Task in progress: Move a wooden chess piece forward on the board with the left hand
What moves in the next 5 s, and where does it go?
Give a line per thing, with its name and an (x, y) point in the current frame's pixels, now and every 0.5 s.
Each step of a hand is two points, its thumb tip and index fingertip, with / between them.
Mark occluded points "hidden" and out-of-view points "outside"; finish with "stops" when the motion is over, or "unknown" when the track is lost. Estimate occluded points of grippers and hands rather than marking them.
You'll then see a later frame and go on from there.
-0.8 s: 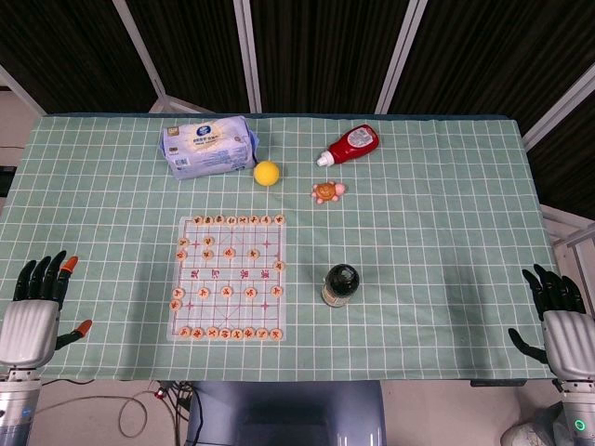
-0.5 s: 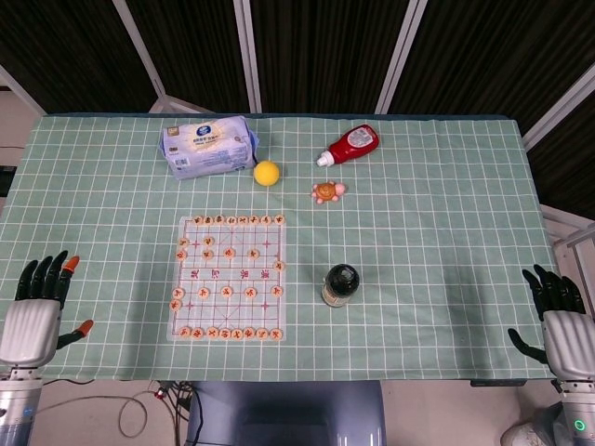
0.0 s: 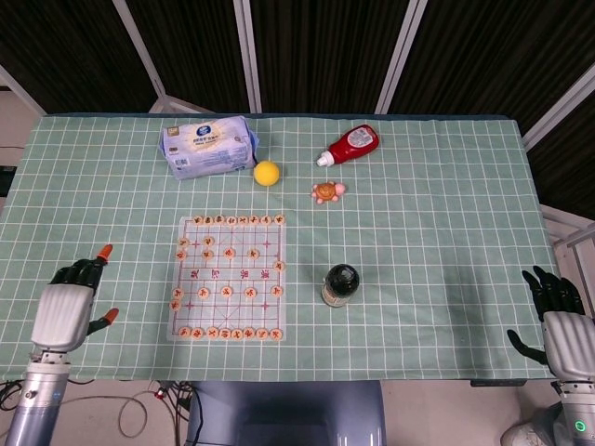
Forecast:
round wooden chess piece: (227, 292) (227, 292) (227, 292) (227, 292) (227, 292) (227, 292) (228, 291) (228, 282) stops
left robot hand: (116, 310)/(111, 246) (174, 297)/(179, 259) (214, 306)/(219, 279) (226, 302)/(231, 280) (228, 300)/(232, 282) (228, 299)/(231, 284) (227, 298)/(231, 285) (229, 290)/(232, 277) (228, 286)/(231, 272) (230, 286)/(232, 272) (229, 285)/(231, 255)

